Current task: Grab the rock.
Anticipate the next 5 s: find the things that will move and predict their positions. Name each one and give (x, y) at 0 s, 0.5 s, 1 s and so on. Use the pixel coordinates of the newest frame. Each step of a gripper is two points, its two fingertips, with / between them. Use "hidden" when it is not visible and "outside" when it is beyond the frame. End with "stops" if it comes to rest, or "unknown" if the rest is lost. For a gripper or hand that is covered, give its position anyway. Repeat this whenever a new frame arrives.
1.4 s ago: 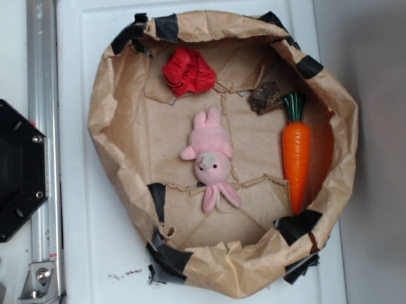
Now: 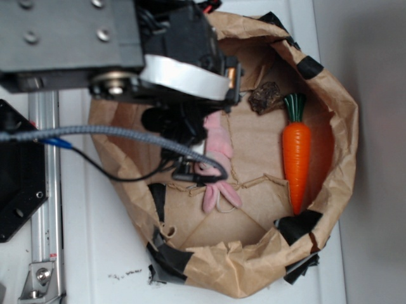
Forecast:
brown rock: (265, 98) hidden hidden hidden hidden hidden hidden hidden hidden (270, 118) (270, 118)
robot's right gripper: (212, 74)/(204, 149) (218, 65)/(212, 138) (232, 73)/(223, 142) (270, 98)/(255, 155) (260, 66)/(248, 125) (271, 70)/(256, 126) (279, 80)/(267, 128) (276, 85)/(267, 121) (271, 91)/(263, 125) (267, 106)/(262, 126) (271, 98)/(262, 131)

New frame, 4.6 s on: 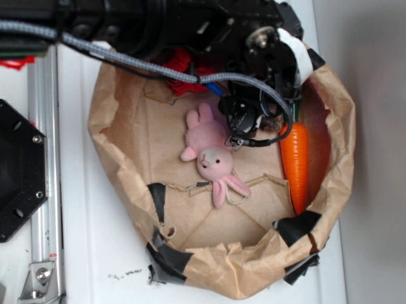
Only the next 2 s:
robot's right gripper: (267, 107)/(261, 125) (272, 96)/(263, 135) (275, 94)/(262, 149) (277, 99)/(265, 152) (281, 108)/(273, 146)

